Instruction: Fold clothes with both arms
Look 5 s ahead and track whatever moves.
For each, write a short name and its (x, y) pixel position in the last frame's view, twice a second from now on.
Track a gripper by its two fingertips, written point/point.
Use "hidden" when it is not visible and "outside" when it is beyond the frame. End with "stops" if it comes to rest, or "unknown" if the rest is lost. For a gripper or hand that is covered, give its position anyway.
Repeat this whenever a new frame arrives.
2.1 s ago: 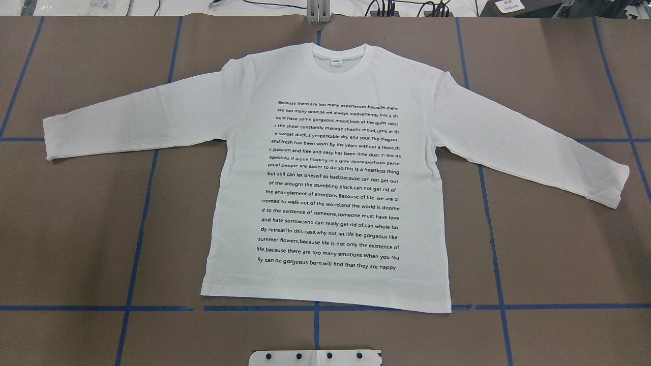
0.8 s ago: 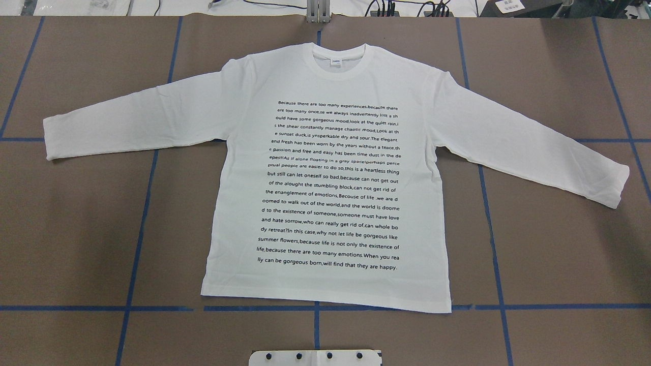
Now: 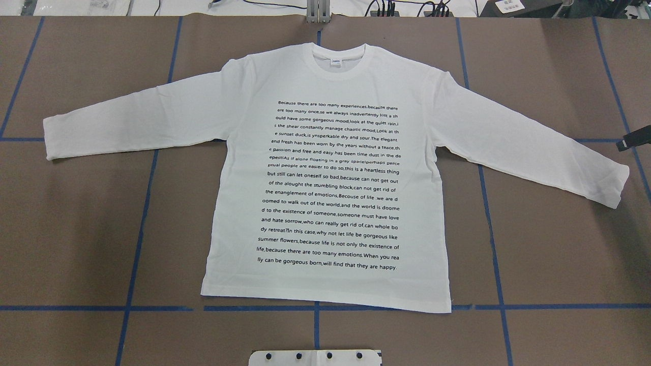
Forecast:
white long-sleeve printed shirt: (332, 169) (332, 169) (332, 169) (332, 169) (332, 169) (332, 169) (332, 169) (331, 169) (329, 168) (321, 167) (311, 168)
robot's right gripper: (621, 146)/outside (614, 162)/(646, 156) (609, 173)/(640, 166) (610, 176)/(639, 170) (612, 174)/(629, 171) (613, 168)/(620, 167) (618, 168)/(618, 168) (610, 161)/(611, 161) (571, 129)/(572, 129) (477, 95)/(477, 95) (390, 71)/(391, 71)

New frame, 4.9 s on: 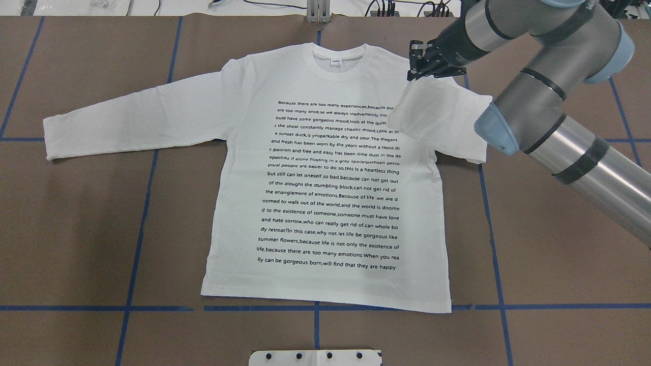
robot's left gripper: outside outside outside outside outside outside outside outside/(27, 123) (25, 122)/(59, 128) (32, 125)/(66, 129) (30, 128)/(64, 131)
robot's right gripper: (408, 77)/(409, 77) (320, 59)/(321, 59) (263, 83)/(264, 83) (261, 95)/(262, 95) (251, 85)/(259, 85) (229, 88)/(261, 89) (241, 88)/(279, 91) (316, 83)/(355, 85) (423, 84)/(465, 78) (462, 87)/(505, 82) (464, 88)/(506, 83)

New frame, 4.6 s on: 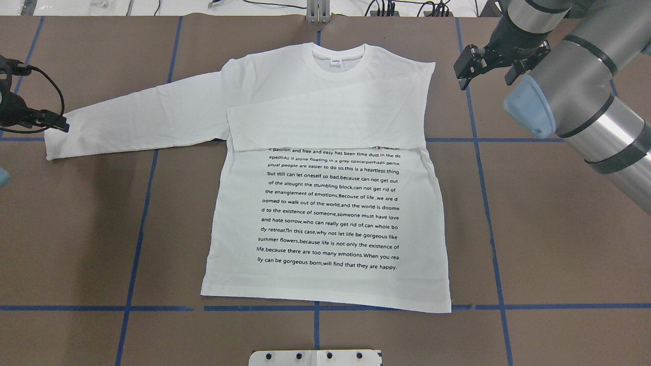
robot's left gripper: (32, 125)/(66, 129) (29, 128)/(64, 131) (27, 130)/(61, 133) (27, 130)/(62, 132) (27, 130)/(62, 133) (29, 131)/(61, 133) (40, 132)/(56, 133) (41, 132)/(55, 133) (45, 133)/(57, 133) (57, 134)/(58, 134) (63, 128)/(64, 128)

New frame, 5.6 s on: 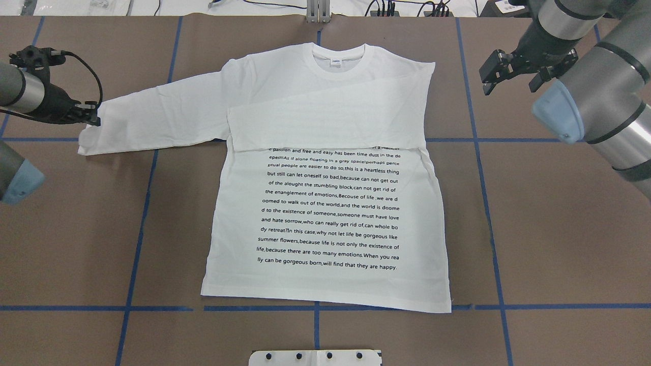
white long-sleeve printed shirt: (309, 172) (316, 174) (324, 176) (326, 178) (329, 180) stops
robot's left gripper: (101, 122)/(102, 122) (181, 117)/(182, 117) (268, 88)/(269, 88) (353, 66)/(353, 66) (393, 105)/(393, 105) (391, 109)/(391, 108) (406, 136)/(407, 135) (400, 162)/(421, 146) (374, 161)/(406, 141) (310, 171)/(344, 156) (241, 180)/(279, 176)
robot's right gripper: (489, 93)/(531, 91) (529, 113)/(570, 111) (547, 115)/(588, 115) (551, 112)/(592, 113) (551, 112)/(592, 113) (551, 112)/(592, 113) (550, 111)/(591, 112) (548, 110)/(588, 112) (543, 111)/(583, 113) (511, 149)/(551, 155) (472, 208)/(512, 214)

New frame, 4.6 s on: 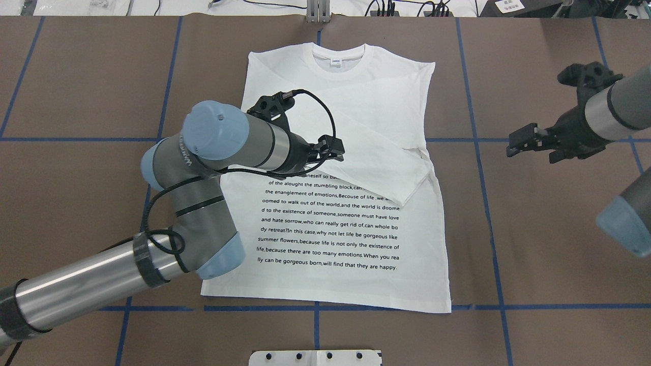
robot's left gripper: (295, 173)/(330, 161) (222, 183)/(260, 181) (175, 197)/(212, 203) (173, 204)/(210, 210) (173, 205)/(210, 211) (174, 205)/(211, 211) stops
robot's right gripper: (502, 163)/(541, 169) (460, 226)/(501, 230) (434, 281)/(474, 285) (430, 296)/(470, 300) (421, 299)/(460, 303) (423, 299)/(462, 302) (426, 297)/(464, 300) (428, 298)/(460, 300) (434, 301)/(453, 303) (441, 302)/(446, 302) (444, 299)/(445, 299)

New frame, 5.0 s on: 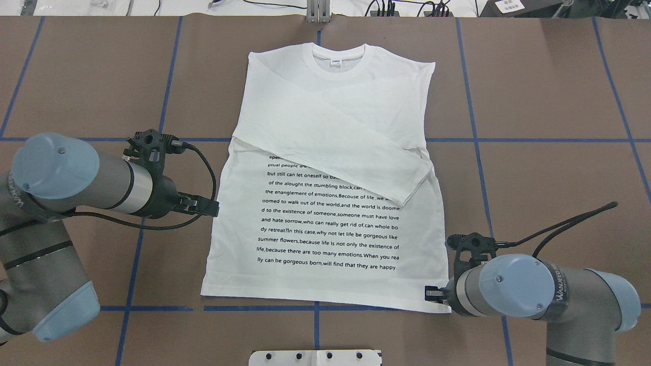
robot's left gripper: (179, 205)/(216, 211) (180, 206)/(217, 212) (181, 205)/(218, 211) (181, 205)/(218, 211) (182, 205)/(219, 211) (182, 205)/(219, 211) (183, 205)/(219, 211) (183, 205)/(220, 211) (185, 209)/(222, 213) (199, 234)/(237, 235) (202, 236)/(241, 237)
robot's right gripper: (444, 299)/(445, 299) (435, 295)/(455, 297) (431, 294)/(463, 298) (431, 295)/(462, 298) (433, 295)/(458, 298) (440, 296)/(448, 297) (443, 297)/(446, 297) (444, 296)/(444, 296) (439, 291)/(439, 291) (440, 288)/(442, 289) (432, 287)/(456, 290)

